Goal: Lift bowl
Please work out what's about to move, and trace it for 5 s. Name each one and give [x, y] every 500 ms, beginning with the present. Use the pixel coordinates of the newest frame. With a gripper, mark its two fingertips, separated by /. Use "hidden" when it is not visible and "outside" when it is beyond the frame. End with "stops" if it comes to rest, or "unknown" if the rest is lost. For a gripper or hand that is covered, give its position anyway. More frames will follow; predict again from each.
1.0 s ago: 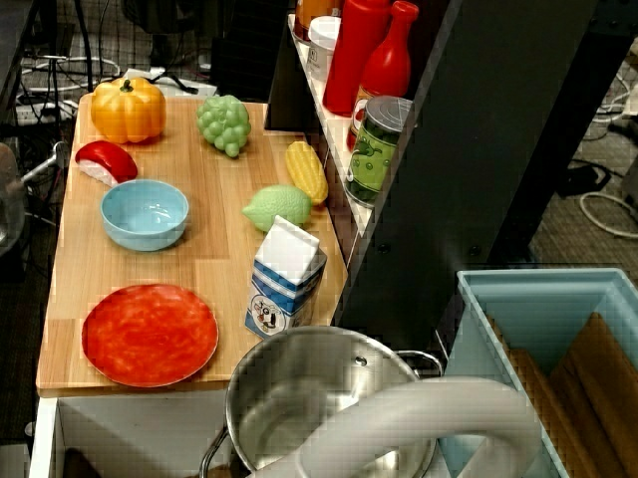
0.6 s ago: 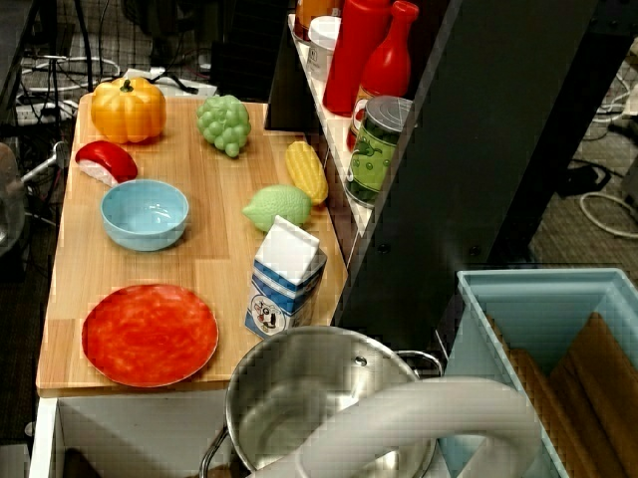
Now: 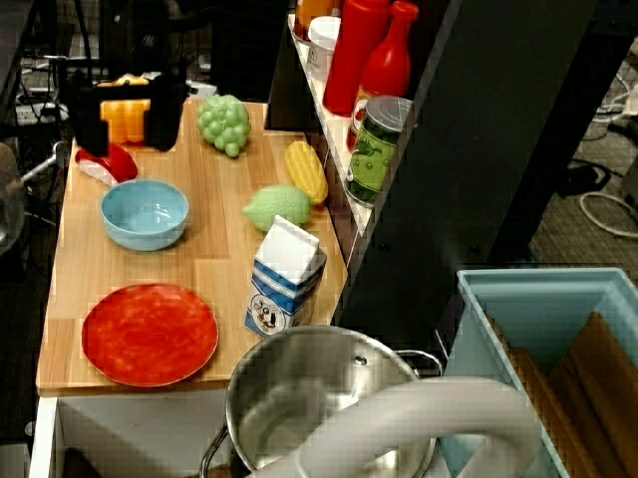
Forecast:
light blue bowl: [145, 214] [145, 214] [145, 214] [145, 214] [145, 214] [145, 214] [145, 214] [145, 216] [145, 216] [134, 212] [109, 209]
black robot gripper: [98, 156]/[158, 149] [89, 178]/[149, 173] [114, 164]/[173, 156] [151, 145]/[201, 131] [159, 146]/[203, 129] [152, 166]/[191, 151] [149, 172]/[184, 159] [139, 197]/[172, 180] [135, 202]/[165, 183] [123, 207]/[152, 186] [118, 210]/[138, 194]

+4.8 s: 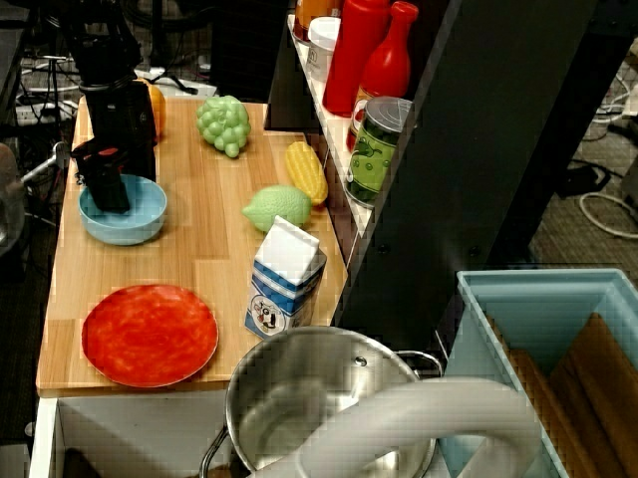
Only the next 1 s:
light blue bowl: [123, 209] [95, 202] [96, 174]
black robot gripper: [116, 211]/[143, 190] [121, 203]/[134, 194] [123, 175]/[139, 171]

